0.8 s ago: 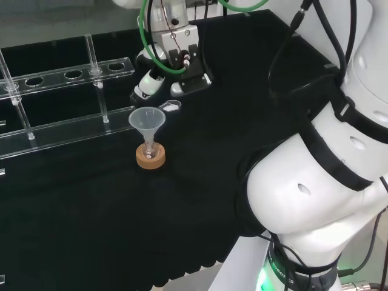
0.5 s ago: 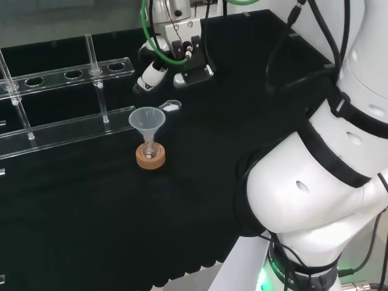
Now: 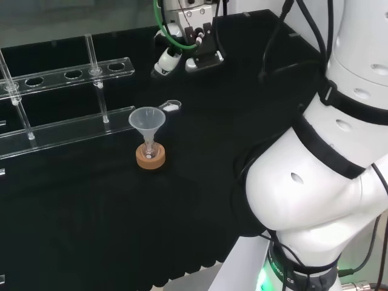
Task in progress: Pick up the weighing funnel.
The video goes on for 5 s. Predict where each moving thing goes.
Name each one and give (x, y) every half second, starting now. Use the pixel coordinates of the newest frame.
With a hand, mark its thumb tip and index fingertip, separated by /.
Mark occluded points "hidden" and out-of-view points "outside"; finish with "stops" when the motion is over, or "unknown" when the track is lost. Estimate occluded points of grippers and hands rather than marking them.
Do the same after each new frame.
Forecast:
white robot hand: (153, 75)/(156, 45) (159, 79)/(158, 51) (163, 89)/(161, 64) (166, 98)/(164, 76) (168, 105)/(165, 85) (169, 110)/(167, 92) (169, 111)/(167, 94) (169, 112)/(167, 95) (169, 114)/(167, 97) (169, 114)/(168, 99) (170, 114)/(170, 100)

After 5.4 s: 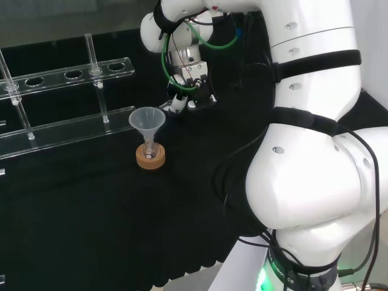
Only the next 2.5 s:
glass weighing funnel with white powder: (169, 107) (168, 107) (167, 107) (167, 103) (172, 93) (176, 85)
white robot hand: (170, 113)/(170, 101) (170, 114)/(170, 101) (169, 114)/(169, 102) (171, 110)/(171, 98) (177, 100)/(177, 88) (182, 93)/(182, 79)

